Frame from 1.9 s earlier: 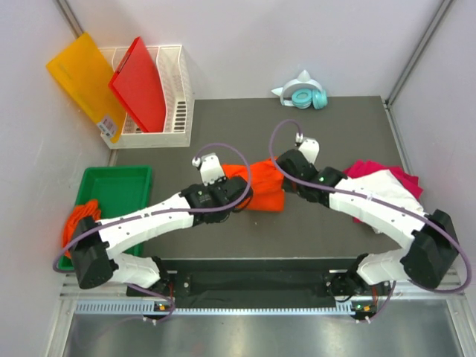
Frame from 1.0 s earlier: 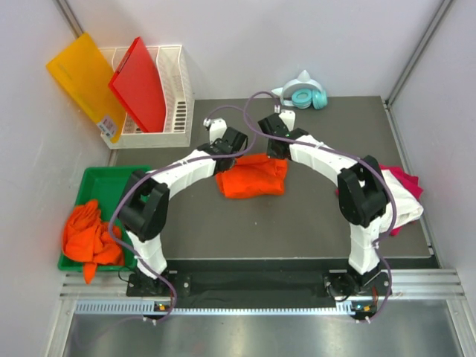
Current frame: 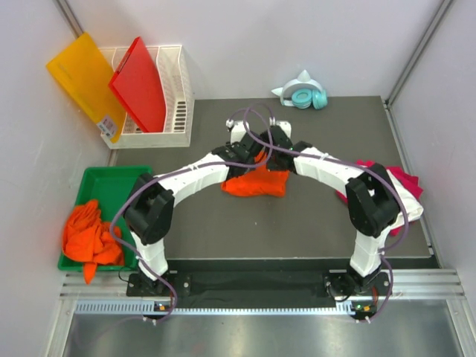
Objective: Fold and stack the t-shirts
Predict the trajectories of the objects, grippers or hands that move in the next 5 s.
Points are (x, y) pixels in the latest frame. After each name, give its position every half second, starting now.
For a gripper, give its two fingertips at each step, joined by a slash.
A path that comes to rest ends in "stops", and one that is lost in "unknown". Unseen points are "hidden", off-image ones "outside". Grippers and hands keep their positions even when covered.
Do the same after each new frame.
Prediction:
orange t-shirt: (255, 174) (256, 181) (258, 186) (260, 185) (260, 186) stops
robot's left gripper: (238, 164)/(247, 163) (239, 192)/(247, 192) (231, 212)/(238, 211) (227, 184)/(235, 182) (222, 184)/(229, 183) (223, 180)/(230, 178) (227, 169)/(234, 167) (231, 179)/(238, 178) (230, 190)/(237, 189) (229, 195)/(236, 194) (228, 196)/(235, 195)
robot's right gripper: (271, 166)/(272, 166) (273, 192)/(273, 192) (271, 196)/(274, 196) (278, 174)/(280, 174) (266, 191)/(267, 191) (267, 215)/(268, 215) (270, 203)/(272, 203) (285, 184)/(286, 184) (285, 185)/(285, 186) (291, 179)/(291, 179) (292, 171)/(292, 171)

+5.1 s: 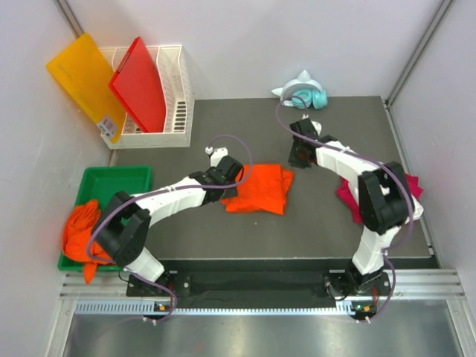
robot's left gripper: (225, 192)/(233, 190) (237, 183)/(244, 181) (237, 205)/(244, 203) (236, 203)/(243, 201) (245, 201)/(252, 200) (243, 210)/(250, 209) (243, 192)/(250, 191) (241, 202)/(248, 201) (243, 181)/(250, 180) (241, 190)/(248, 189) (244, 190)/(252, 189)
robot's right gripper: (293, 164)/(294, 165) (270, 175)/(271, 175) (271, 207)/(272, 207) (272, 201)/(272, 201) (257, 201)/(258, 201) (260, 206)/(261, 206) (260, 186)/(260, 186) (268, 200)/(269, 200) (269, 175)/(270, 175) (276, 184)/(276, 184) (288, 197)/(291, 198)

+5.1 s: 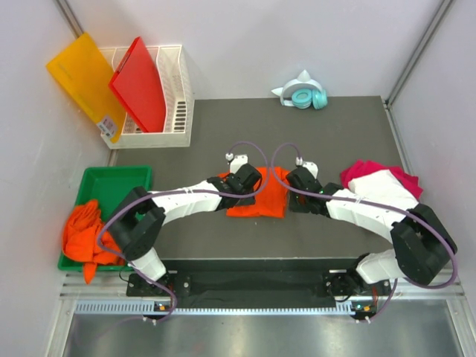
orange t-shirt: (256, 192) (255, 192) (255, 192) (255, 192) (257, 193) (273, 190) (299, 170) (332, 156) (372, 149) (371, 153) (370, 158)
robot's left gripper: (244, 198)/(251, 198) (242, 203)/(249, 202) (242, 203)/(250, 202) (242, 203)/(250, 202) (242, 203)/(250, 202) (232, 188)/(246, 186) (228, 205)/(240, 204) (230, 212)/(242, 211) (233, 217)/(245, 217) (235, 221)/(246, 221) (236, 222)/(248, 223)
robot's right gripper: (290, 205)/(294, 206) (281, 199)/(295, 201) (278, 202)/(292, 203) (274, 196)/(285, 197) (278, 198)/(279, 198) (294, 192)/(294, 192) (304, 157)/(304, 157) (339, 142)/(339, 142) (380, 137)/(380, 137) (379, 177)/(380, 177) (385, 195)/(386, 195)

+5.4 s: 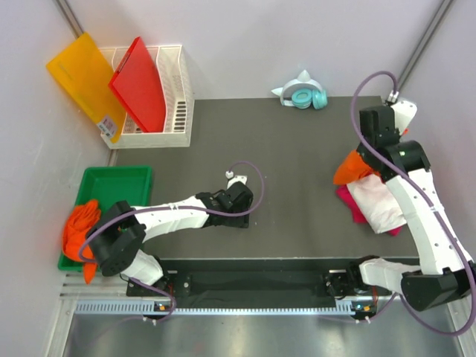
orange t-shirt: (369, 161) (318, 154) (267, 147) (281, 178) (286, 184) (290, 192) (292, 193) (294, 194) (280, 183) (265, 165) (252, 157)
robot's left gripper: (237, 222)/(248, 223) (238, 207)/(249, 208) (219, 190)/(231, 188) (227, 199)/(237, 198) (254, 197)/(263, 196) (255, 186)/(270, 185) (266, 188)/(281, 187) (278, 191)/(278, 191) (261, 185)/(261, 185) (237, 158)/(237, 158) (228, 157)/(228, 157)
robot's right gripper: (373, 147)/(374, 147) (308, 132)/(308, 132) (275, 135)/(275, 135) (286, 179)/(286, 179) (296, 187)/(297, 187) (306, 201)/(306, 201) (307, 203)/(307, 203) (308, 203)/(308, 203) (305, 191)/(305, 191) (285, 163)/(285, 163) (278, 159)/(278, 159)

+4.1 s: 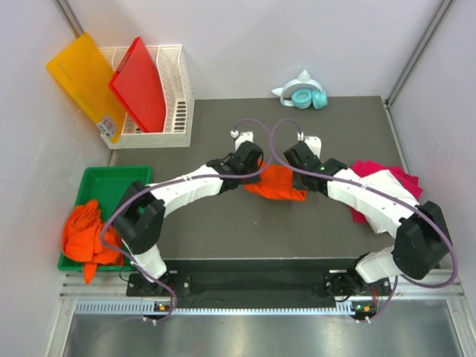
orange t-shirt: (277, 181) (261, 161) (253, 167) (252, 189) (255, 195) (257, 196) stops
robot's left gripper: (255, 176)/(255, 176) (234, 151)/(234, 151) (229, 171)/(229, 171) (229, 197)/(229, 197) (221, 201)/(233, 198) (213, 195)/(232, 191) (212, 193)/(232, 189) (212, 195)/(231, 190) (222, 201)/(240, 197) (224, 206)/(241, 200) (236, 201)/(236, 201)
robot's right gripper: (301, 183)/(301, 183) (282, 155)/(283, 155) (279, 173)/(279, 173) (277, 201)/(277, 201) (279, 201)/(279, 201) (283, 193)/(293, 193) (280, 197)/(290, 197) (277, 200)/(286, 201) (277, 201)/(285, 201) (277, 201)/(285, 201) (281, 202)/(285, 203)

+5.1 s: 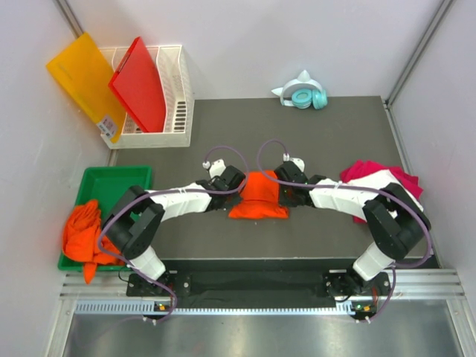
orange t-shirt: (260, 196) (263, 197) (276, 177) (303, 160) (325, 166) (345, 173) (355, 179) (355, 170) (353, 170) (361, 186) (358, 189)
robot's left gripper: (236, 201)/(236, 201) (238, 201)/(238, 201) (253, 176)/(253, 176) (278, 163)/(278, 163) (303, 161)/(303, 161) (328, 180)/(328, 180) (336, 187)/(336, 187) (337, 181)/(337, 181) (336, 177)/(336, 177) (335, 195)/(342, 197) (300, 212)/(317, 219)
robot's right gripper: (282, 202)/(283, 202) (287, 201)/(287, 201) (300, 176)/(300, 176) (328, 157)/(328, 157) (351, 148)/(352, 148) (376, 163)/(377, 164) (386, 170)/(386, 170) (381, 148)/(382, 148) (384, 151)/(384, 151) (392, 175)/(393, 175) (399, 174)/(399, 174)

